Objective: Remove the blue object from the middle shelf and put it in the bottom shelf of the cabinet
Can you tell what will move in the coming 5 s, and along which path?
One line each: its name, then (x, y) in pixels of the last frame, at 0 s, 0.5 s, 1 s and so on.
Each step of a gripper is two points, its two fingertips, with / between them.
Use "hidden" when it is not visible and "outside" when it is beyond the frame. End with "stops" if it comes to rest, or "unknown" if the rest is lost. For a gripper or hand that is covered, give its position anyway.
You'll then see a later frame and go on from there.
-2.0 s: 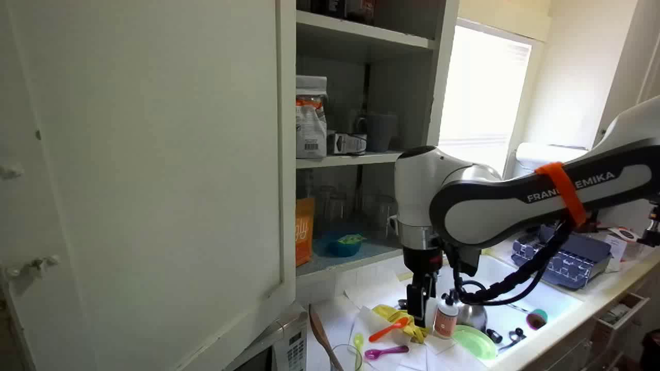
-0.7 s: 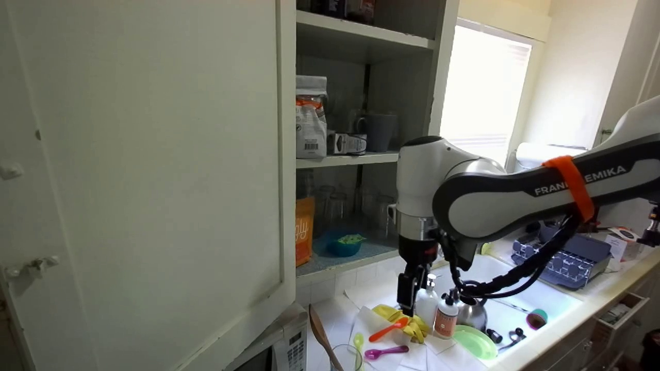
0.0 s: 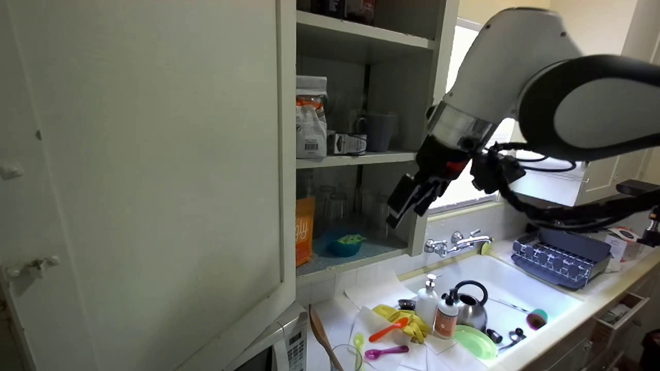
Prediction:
gripper: (417, 213)/(392, 224) (424, 178)/(397, 181) (417, 162)/(388, 161) (408, 128)/(378, 117) (397, 129)/(366, 119) (386, 134)/(356, 125) (386, 135)/(356, 125) (375, 145)/(345, 135) (368, 144)/(339, 134) (372, 137)/(344, 129) (366, 135)/(350, 131)

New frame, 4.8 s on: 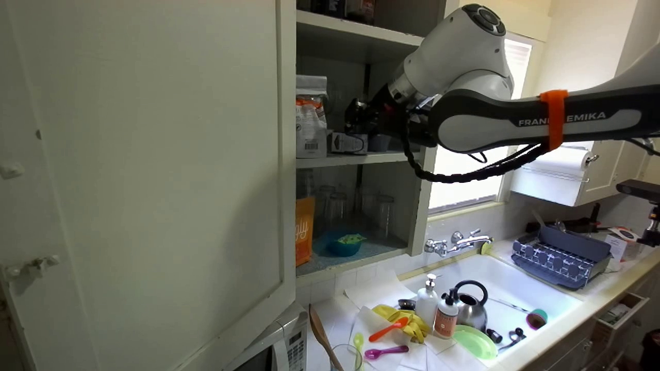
small white and dark box: (350, 144) (348, 144) (346, 143) (347, 143) (349, 142) (350, 142) (349, 142) (349, 141) (360, 139) (376, 145) (394, 158)
gripper: (369, 136)/(347, 131) (368, 137)/(348, 132) (371, 138)/(344, 131) (373, 137)/(344, 132) (374, 140)/(346, 138) (369, 144)/(344, 144) (363, 145)/(344, 145) (363, 145)/(344, 146) (377, 141)/(357, 140) (393, 146)/(372, 146) (413, 162)/(391, 162)

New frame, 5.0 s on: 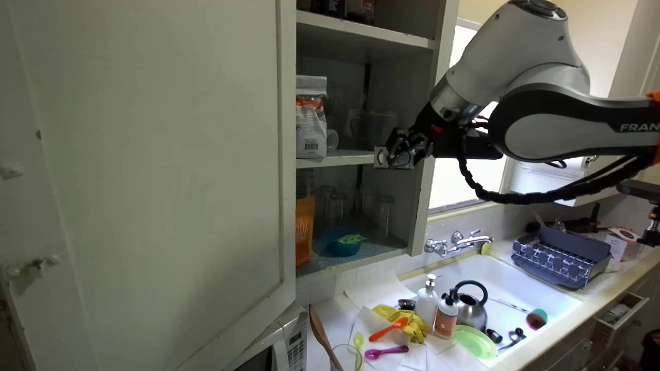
small white and dark box: (394, 158) (412, 189) (418, 213) (408, 227) (398, 240) (393, 255) (387, 270) (383, 284) (387, 296) (390, 307) (395, 314)
gripper: (413, 162)/(391, 162) (431, 193)/(409, 194) (436, 217)/(414, 217) (435, 217)/(413, 218) (415, 241)/(394, 247) (405, 259)/(385, 269) (402, 259)/(383, 269) (401, 284)/(383, 295) (404, 302)/(387, 313) (404, 301)/(387, 312) (409, 309)/(393, 321)

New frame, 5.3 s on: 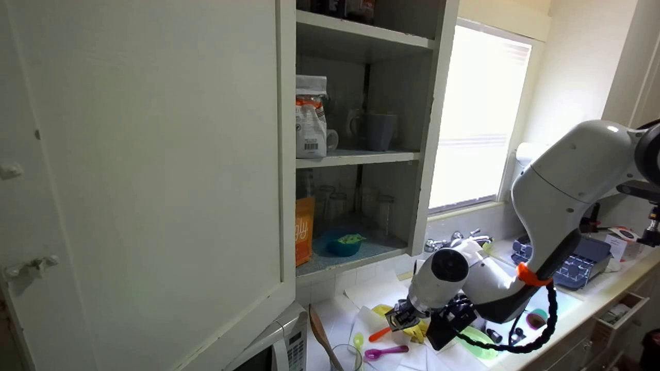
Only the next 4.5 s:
small white and dark box: (403, 317) (412, 330) (416, 343) (416, 352) (416, 355) (416, 355) (416, 355) hidden hidden hidden
gripper: (415, 312)/(401, 324) (425, 324)/(411, 336) (427, 336)/(415, 349) (429, 335)/(412, 353) (421, 337)/(404, 356) (433, 358)/outside outside outside outside outside

